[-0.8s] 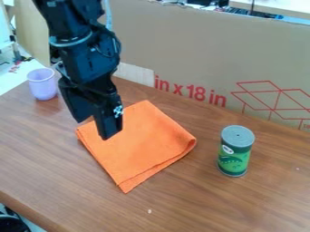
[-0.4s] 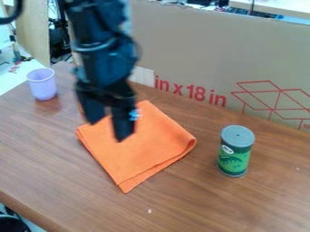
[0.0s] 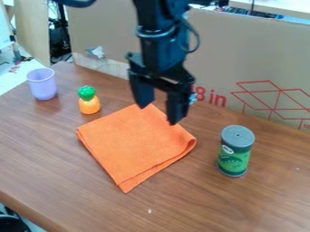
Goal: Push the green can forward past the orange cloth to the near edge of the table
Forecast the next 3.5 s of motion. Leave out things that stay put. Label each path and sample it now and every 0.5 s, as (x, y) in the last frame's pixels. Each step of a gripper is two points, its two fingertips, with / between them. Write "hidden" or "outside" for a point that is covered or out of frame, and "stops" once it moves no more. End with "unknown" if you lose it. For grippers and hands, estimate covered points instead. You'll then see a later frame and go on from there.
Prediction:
green can: (235, 151) (235, 151) (235, 151) (235, 151) (230, 160) (211, 193) (195, 220) (189, 223)
black robot gripper: (142, 108)/(172, 124) (192, 98)/(226, 109) (210, 107)/(245, 116) (213, 110)/(247, 120) (205, 132)/(239, 142) (189, 167)/(223, 179) (176, 200)/(214, 214) (172, 201)/(208, 216)

